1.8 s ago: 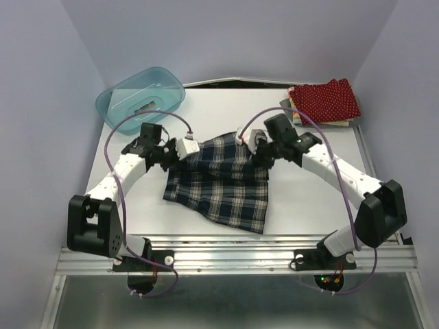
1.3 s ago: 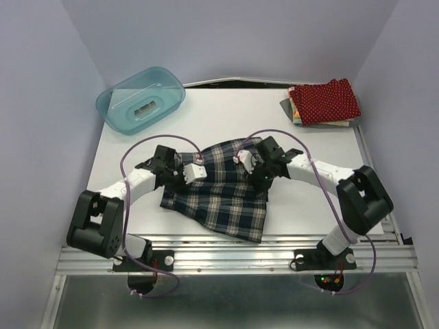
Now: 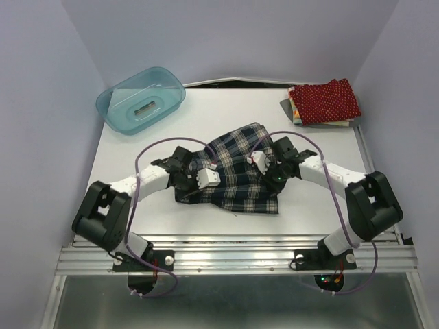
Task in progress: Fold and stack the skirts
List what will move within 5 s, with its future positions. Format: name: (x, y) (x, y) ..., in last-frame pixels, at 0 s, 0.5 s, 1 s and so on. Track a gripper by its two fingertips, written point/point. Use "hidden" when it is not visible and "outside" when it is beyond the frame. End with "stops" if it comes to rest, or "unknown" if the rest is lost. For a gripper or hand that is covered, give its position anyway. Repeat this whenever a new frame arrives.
navy plaid skirt: (233, 173) (233, 165) (234, 162) (232, 160) (231, 160) (234, 162) (236, 164) (236, 164) (233, 164) stops
robot's left gripper: (193, 195)/(193, 195) (194, 183)/(196, 189) (203, 159)/(208, 173) (216, 168)/(223, 188) (211, 170)/(220, 189) (211, 170)/(220, 189) (213, 167)/(219, 182) (201, 181)/(203, 190) (195, 192)/(195, 192) (194, 189)/(195, 196) (200, 157)/(203, 167)
robot's right gripper: (270, 188)/(270, 188) (268, 177)/(268, 177) (264, 162)/(264, 162) (264, 165)/(264, 165) (266, 163)/(266, 163) (268, 195)/(268, 195) (268, 197)/(268, 197) (268, 197)/(268, 197) (269, 195)/(269, 195) (261, 178)/(269, 169) (244, 144)/(252, 139)

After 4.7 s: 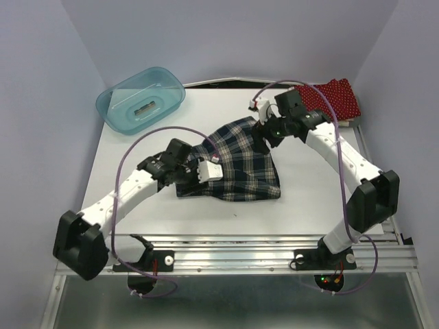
navy plaid skirt: (233, 164) (232, 164) (234, 159) (235, 163) (234, 163) (234, 163) (234, 164) (233, 167) (234, 175) (232, 187) (229, 187)
robot's left gripper: (196, 177)/(198, 190) (193, 167)/(196, 172) (206, 187)/(206, 190) (225, 156)/(230, 180) (210, 195)/(207, 218) (215, 192)/(211, 212) (214, 204)/(214, 206) (213, 213)/(213, 214) (218, 214)/(218, 215) (228, 200)/(228, 201) (223, 176)/(223, 177)
robot's right gripper: (254, 150)/(264, 139) (245, 160)/(252, 157) (238, 144)/(245, 139) (234, 141)/(242, 133) (232, 193)/(237, 187) (234, 194)/(239, 189) (235, 194)/(239, 189) (235, 147)/(244, 140) (233, 142)/(241, 138) (227, 169)/(227, 169) (223, 183)/(223, 183)

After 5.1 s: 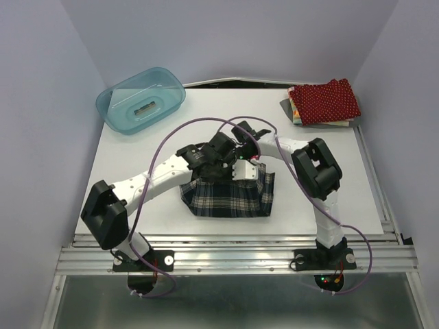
navy plaid skirt: (228, 186) (229, 188) (229, 188) (231, 180) (231, 181) (231, 183) (232, 187) (232, 188) (231, 187) (231, 183) (229, 171)
robot's left gripper: (224, 174)/(224, 174) (223, 174)/(223, 174) (221, 179)/(221, 179) (228, 169)/(228, 170) (229, 154)/(229, 155) (231, 154)/(232, 155) (233, 164)/(233, 164) (236, 147)/(238, 168) (221, 132)/(230, 149) (219, 177)/(225, 178) (218, 171)/(224, 170)
robot's right gripper: (222, 184)/(222, 184) (216, 168)/(220, 164) (231, 140)/(231, 140) (231, 169)/(231, 169) (231, 175)/(231, 175) (230, 176)/(230, 176) (237, 151)/(241, 149) (260, 117)/(271, 116) (251, 150)/(254, 152) (240, 180)/(243, 181) (237, 153)/(240, 153)

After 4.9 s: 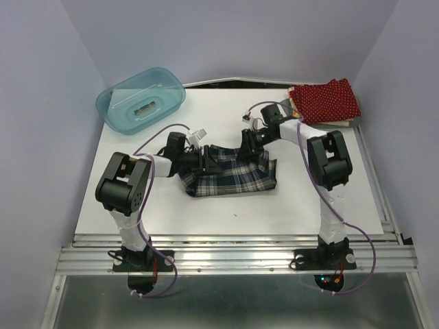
navy plaid skirt: (228, 171) (229, 170) (229, 170) (228, 169) (228, 169) (228, 168) (227, 163) (229, 149) (249, 125) (272, 105) (285, 92)
robot's left gripper: (217, 172)/(223, 171) (216, 143)/(229, 154) (232, 146)/(242, 162) (248, 175)/(251, 197) (247, 183)/(247, 186) (247, 182)/(248, 184) (247, 180)/(247, 182) (243, 168)/(249, 185) (222, 150)/(235, 170) (217, 155)/(230, 174) (217, 155)/(230, 174)
robot's right gripper: (238, 159)/(241, 159) (247, 130)/(259, 128) (276, 169)/(290, 179) (270, 167)/(279, 180) (269, 169)/(276, 184) (256, 167)/(262, 181) (249, 161)/(255, 170) (252, 150)/(252, 150) (268, 113)/(269, 113) (292, 93)/(292, 93) (301, 84)/(302, 84)

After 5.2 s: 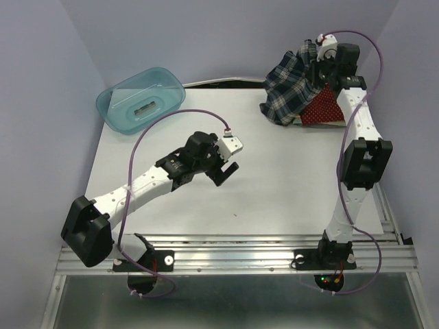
navy plaid skirt: (290, 86) (300, 80) (313, 82) (320, 90) stops
robot's left gripper: (217, 155)/(230, 174) (217, 155)/(230, 174) (217, 156)/(230, 175) (216, 158)/(229, 177) (215, 160)/(228, 178) (215, 160)/(228, 178) (215, 160)/(228, 178) (218, 151)/(232, 169) (216, 151)/(230, 168) (213, 150)/(227, 166) (189, 126)/(207, 138)
robot's right gripper: (307, 74)/(307, 74) (316, 65)/(316, 65) (342, 67)/(342, 67) (346, 96)/(347, 96) (348, 98)/(353, 99) (346, 95)/(365, 97) (360, 58)/(376, 58) (328, 77)/(330, 78) (315, 86)/(325, 87) (312, 77)/(329, 78) (328, 61)/(352, 55)

